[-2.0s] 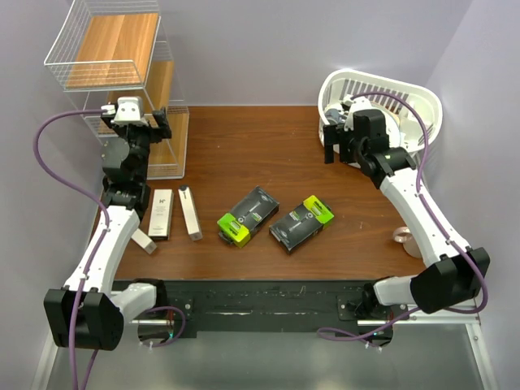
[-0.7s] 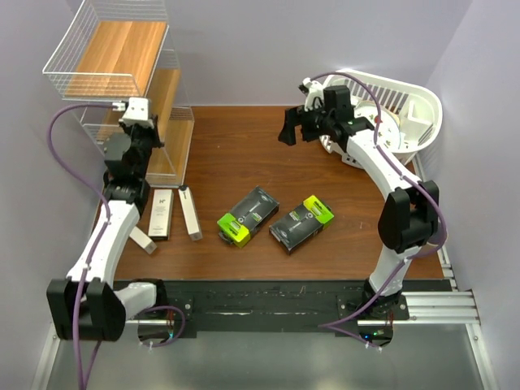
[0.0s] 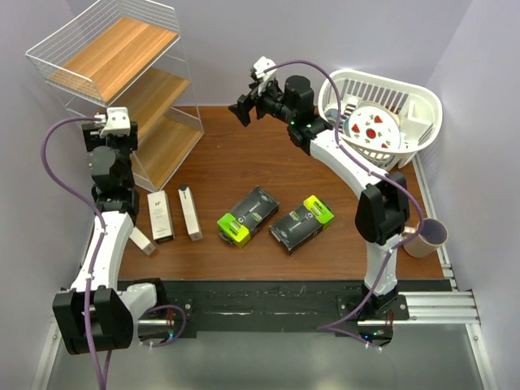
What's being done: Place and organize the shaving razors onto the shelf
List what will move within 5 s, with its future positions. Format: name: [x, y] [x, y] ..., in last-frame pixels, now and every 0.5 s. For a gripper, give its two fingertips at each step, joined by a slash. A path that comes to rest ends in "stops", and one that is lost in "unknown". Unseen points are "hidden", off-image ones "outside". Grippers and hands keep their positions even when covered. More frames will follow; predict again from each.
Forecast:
white wire shelf with wooden tiers: [130, 96] [130, 96] [131, 96] [150, 93] [186, 90] [236, 89] [241, 89] [244, 86] stops
black and green razor box: [301, 223] [301, 223] [301, 223] [301, 223] [301, 223] [301, 223] [301, 223] [301, 223] [301, 223] [302, 224] [310, 229]
robot's left gripper: [94, 123]/[121, 122] [102, 130]/[125, 127] [109, 131]/[123, 130] [118, 123]/[131, 124] [152, 109]/[164, 115] [192, 99]/[200, 105] [190, 108]/[205, 118] [197, 105]/[201, 107] [180, 117]/[203, 129] [217, 188]/[232, 197] [220, 195]/[235, 199]
robot's right gripper: [229, 107]/[248, 86] [214, 107]/[232, 92] [218, 111]/[237, 99] [231, 112]/[250, 98] [247, 117]/[268, 102] [269, 120]/[291, 107] [271, 121]/[293, 108] [278, 117]/[301, 105] [294, 134]/[318, 123] [268, 205]/[281, 187] [283, 234]/[286, 212]

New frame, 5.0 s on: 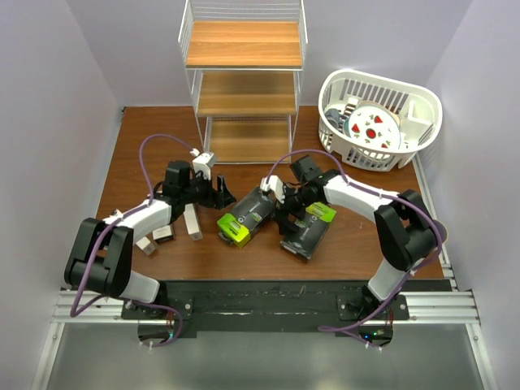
black and green razor box: [248, 216] [248, 216] [250, 214] [252, 208] [255, 199] [255, 199] [263, 193] [262, 189] [267, 171] [275, 153] [275, 138]
black and green razor box: [309, 229] [332, 234] stops
robot's left gripper: [220, 195]/[235, 199] [219, 211]/[233, 214] [226, 219]/[234, 220] [233, 199]/[245, 199] [225, 229]/[234, 226] [238, 225]/[243, 224] [251, 215]/[251, 215] [257, 212]/[257, 212] [262, 196]/[262, 196] [270, 177]/[270, 177] [273, 160]/[273, 160]
robot's right gripper: [280, 233]/[284, 210] [291, 231]/[298, 210] [257, 225]/[272, 219] [260, 199]/[275, 198] [263, 204]/[279, 207] [259, 200]/[273, 208] [258, 201]/[272, 214] [261, 195]/[268, 202] [265, 177]/[273, 183] [275, 170]/[289, 180] [281, 179]/[296, 186]

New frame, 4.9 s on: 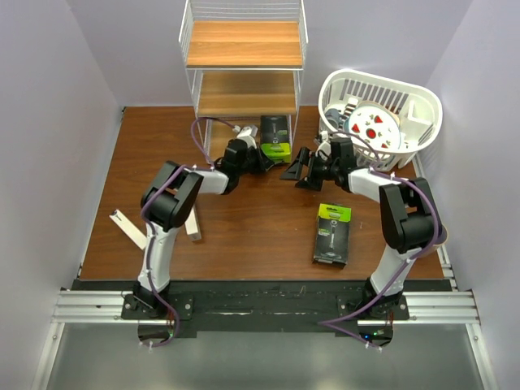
black and green razor box: [332, 234] [332, 234] [331, 234] [297, 227] [286, 225] [285, 225] [279, 210] [277, 207] [276, 206] [277, 204] [271, 202]
robot's left gripper: [273, 162]/[273, 162] [261, 171]/[274, 172] [251, 190]/[262, 198] [211, 173]/[224, 178] [228, 189]/[239, 196] [267, 181]/[276, 189] [261, 207]/[269, 217] [233, 226]/[245, 229] [246, 229]/[254, 228] [258, 227]/[262, 227] [259, 225]/[259, 225]
robot's right gripper: [280, 177]/[295, 185] [299, 184]/[318, 182] [331, 213]/[355, 213] [272, 211]/[286, 202] [282, 207]/[300, 195] [295, 249]/[299, 248] [293, 218]/[300, 216] [290, 225]/[305, 224] [275, 216]/[288, 222] [274, 217]/[287, 224] [264, 211]/[278, 220]

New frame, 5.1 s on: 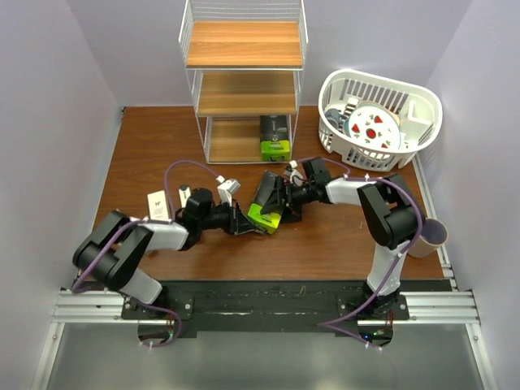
black and green razor box: [268, 202] [239, 194] [223, 180] [220, 172] [223, 155] [226, 146] [221, 136] [221, 137] [223, 131] stops
robot's left gripper: [257, 226]/[257, 226] [225, 219]/[225, 219] [216, 202]/[216, 202] [216, 199]/[216, 199] [221, 177]/[221, 177] [219, 172]/[219, 172] [217, 155]/[217, 155] [214, 158]/[214, 158] [217, 150]/[218, 148] [191, 144]/[205, 136] [179, 191]/[198, 185]
robot's right gripper: [261, 212]/[274, 221] [232, 209]/[245, 214] [219, 190]/[231, 194] [219, 188]/[230, 191] [222, 166]/[234, 168] [223, 164]/[238, 166] [219, 181]/[235, 180] [260, 169]/[276, 167] [269, 180]/[285, 174] [270, 183]/[286, 176] [270, 185]/[284, 177]

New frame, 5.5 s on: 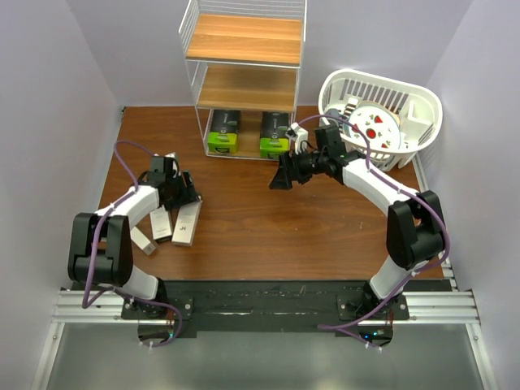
slim white razor box: [187, 220] [204, 218] [232, 206] [239, 203] [238, 203] [239, 204] [240, 203] [245, 193] [245, 186] stops
robot's left gripper: [182, 205]/[197, 200] [192, 209]/[207, 206] [239, 188]/[254, 193] [220, 202]/[220, 202] [217, 213]/[217, 213] [213, 223]/[213, 223] [217, 219]/[217, 219] [220, 192]/[220, 192] [199, 183]/[207, 182] [196, 191]/[205, 190] [193, 189]/[201, 188]
robot's right gripper: [270, 187]/[284, 179] [250, 191]/[263, 183] [266, 192]/[280, 182] [262, 191]/[276, 186] [254, 193]/[266, 188] [249, 186]/[262, 181] [249, 191]/[257, 188] [259, 199]/[270, 195] [265, 194]/[276, 185] [262, 187]/[270, 167] [260, 197]/[262, 176]

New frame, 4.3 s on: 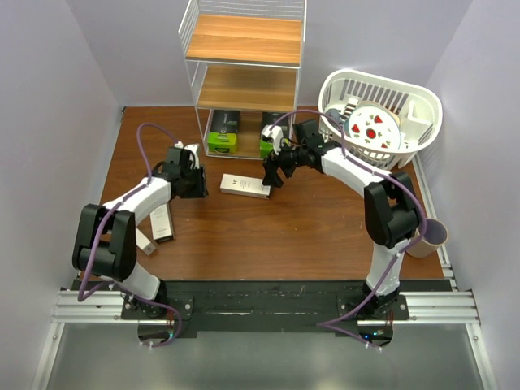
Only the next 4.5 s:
slim white razor box: [245, 186] [245, 186] [245, 186] [245, 180] [247, 121] [263, 96] [267, 93] stops
robot's left gripper: [198, 194]/[207, 193] [192, 190]/[201, 189] [194, 190]/[202, 189] [194, 190]/[202, 189] [197, 184]/[205, 183] [199, 185]/[207, 184] [202, 186]/[209, 185] [230, 167]/[240, 170] [238, 103]/[241, 104] [254, 94]/[255, 94]
robot's right gripper: [263, 184]/[272, 167] [261, 195]/[265, 173] [259, 202]/[262, 182] [261, 195]/[266, 183] [253, 140]/[266, 132] [259, 115]/[274, 115] [261, 103]/[282, 109] [266, 103]/[290, 111] [280, 112]/[303, 118] [283, 112]/[300, 116]

